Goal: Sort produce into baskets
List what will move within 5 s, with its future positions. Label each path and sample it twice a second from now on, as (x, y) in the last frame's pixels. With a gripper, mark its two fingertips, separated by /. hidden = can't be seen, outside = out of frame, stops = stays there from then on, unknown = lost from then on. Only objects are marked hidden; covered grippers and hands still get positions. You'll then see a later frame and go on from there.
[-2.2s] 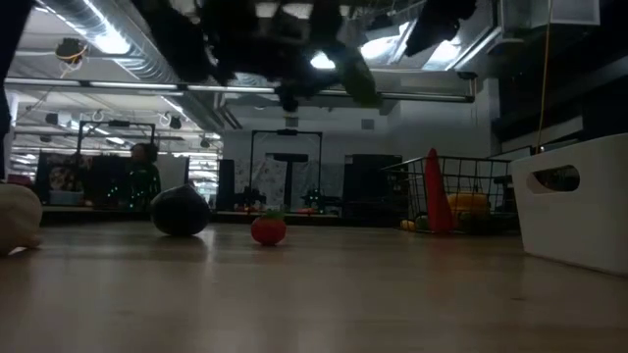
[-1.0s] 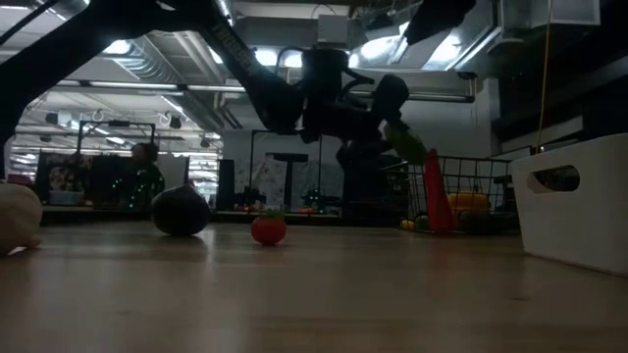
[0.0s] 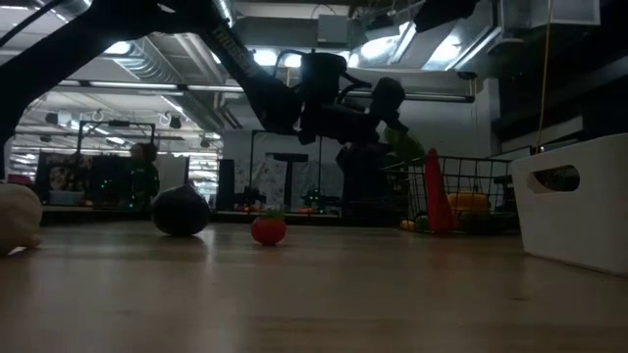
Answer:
green vegetable: (404, 146) (417, 211) stops
red tomato: (268, 229) (268, 229) (268, 229) (268, 229) (268, 229) (268, 229) (268, 229) (268, 229) (268, 229) (276, 229) (281, 229)
robot's left gripper: (396, 146)/(408, 129) (395, 147)/(410, 127) (407, 146)/(415, 120) (404, 100)/(406, 73) (337, 79)/(347, 59) (256, 48)/(259, 24) (203, 26)/(206, 6) (183, 81)/(187, 61) (181, 102)/(185, 84) (181, 102)/(185, 84) (185, 99)/(189, 80)
robot's right gripper: (420, 19)/(421, 28) (420, 19)/(421, 28) (431, 31)/(432, 39) (433, 28)/(432, 38) (435, 27)/(433, 39) (376, 50)/(373, 67) (311, 97)/(308, 112) (266, 163)/(268, 170) (260, 205)/(263, 204) (256, 208)/(260, 207) (269, 230)/(272, 225)

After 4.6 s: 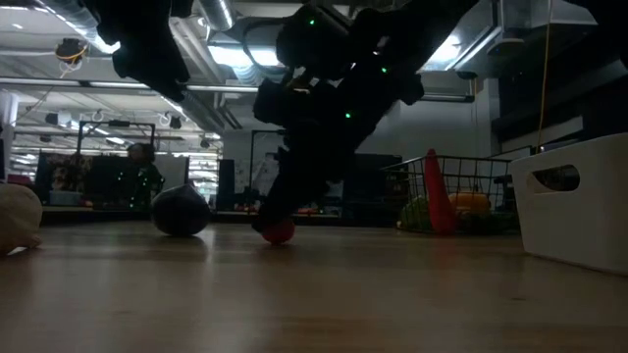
red tomato: (278, 229) (282, 229) (308, 218) (417, 167) (527, 116) hidden hidden hidden hidden hidden hidden
robot's left gripper: (182, 101)/(186, 83) (185, 99)/(189, 80) (185, 99)/(189, 80) (185, 99)/(189, 80) (184, 99)/(189, 80) (184, 99)/(189, 80) (183, 99)/(184, 80) (138, 100)/(131, 62) (45, 153)/(0, 120) (2, 205)/outside outside
robot's right gripper: (255, 218)/(259, 216) (275, 234)/(278, 228) (277, 231)/(279, 226) (376, 137)/(369, 144) (551, 107)/(524, 118) outside/(582, 107) outside/(563, 113) stops

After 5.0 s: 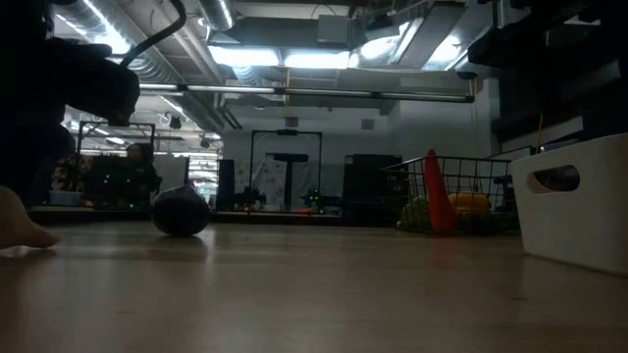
beige garlic bulb: (12, 221) (115, 175) (219, 129) (334, 37) (354, 8) (352, 8) (355, 7) (389, 32) (431, 94) (455, 157) (463, 177)
robot's left gripper: outside outside (215, 154)/(214, 122) (355, 44)/outside (368, 19)/outside (367, 21)/outside (366, 29)/outside (362, 48)/outside (352, 87)/(359, 35) (353, 89)/(360, 40) (355, 86)/(358, 43)
robot's right gripper: outside/(559, 113) (626, 89)/(545, 115) (461, 71)/(419, 78) (388, 19)/(356, 22) (382, 19)/(359, 20) (375, 20)/(366, 20) (373, 18)/(369, 18) (410, 31)/(407, 31) (451, 91)/(449, 91) (471, 162)/(471, 161) (482, 174)/(481, 172)

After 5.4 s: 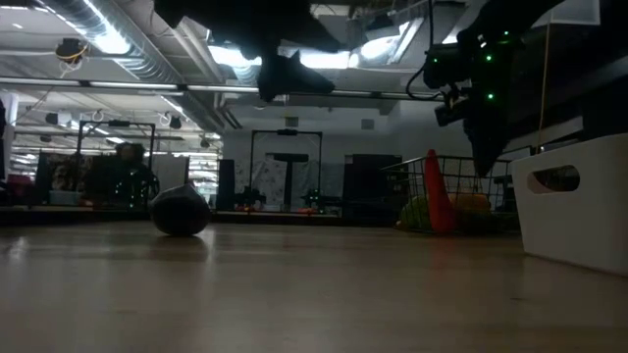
robot's left gripper: (338, 89)/(341, 50) (238, 134)/(241, 112) (206, 158)/(208, 145) (207, 158)/(210, 147) (206, 159)/(210, 147) (206, 159)/(210, 147) (206, 159)/(210, 147) (206, 159)/(210, 147) (192, 163)/(194, 154) (174, 172)/(180, 161) (159, 187)/(178, 172)
robot's right gripper: (483, 176)/(481, 168) (463, 140)/(465, 138) (476, 100)/(476, 111) (473, 114)/(467, 132) (472, 115)/(464, 135) (478, 120)/(470, 136) (484, 147)/(481, 158) (486, 151)/(482, 162) (484, 147)/(480, 158) stops

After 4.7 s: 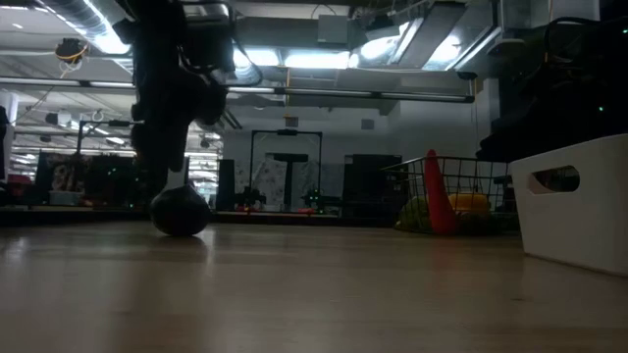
dark eggplant: (181, 211) (181, 211) (183, 211) (185, 211) (238, 178) (302, 133) (377, 105) (419, 122) (421, 146) (425, 170) (429, 194)
robot's left gripper: (164, 184)/(177, 169) (180, 185)/(204, 167) (162, 216)/(187, 203) (175, 225)/(200, 210) (194, 218)/(215, 205) (293, 149)/(311, 121) (379, 110)/(397, 84) (418, 133)/(438, 113) (415, 148)/(436, 132) (413, 146)/(435, 128) (407, 144)/(435, 125)

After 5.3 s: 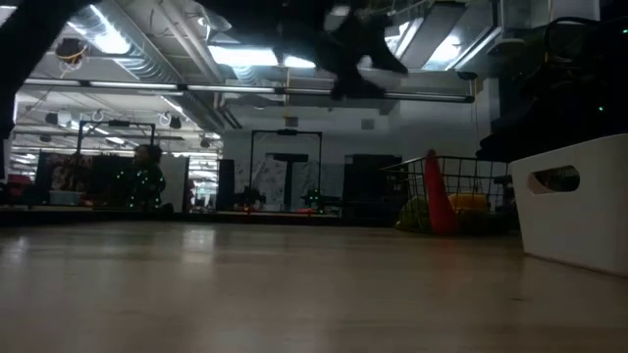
robot's left gripper: (391, 97)/(411, 78) (312, 53)/(320, 32) (230, 62)/(227, 37) (195, 71)/(187, 46) (181, 91)/(172, 71) (176, 100)/(167, 83) stops
robot's right gripper: (484, 145)/(480, 157) (484, 145)/(480, 157) (490, 107)/(474, 122) (493, 84)/(476, 103) (506, 75)/(487, 96) (501, 94)/(486, 114) (496, 103)/(485, 118) (493, 111)/(484, 124) (495, 110)/(485, 123) (499, 104)/(485, 118) (500, 100)/(485, 115)

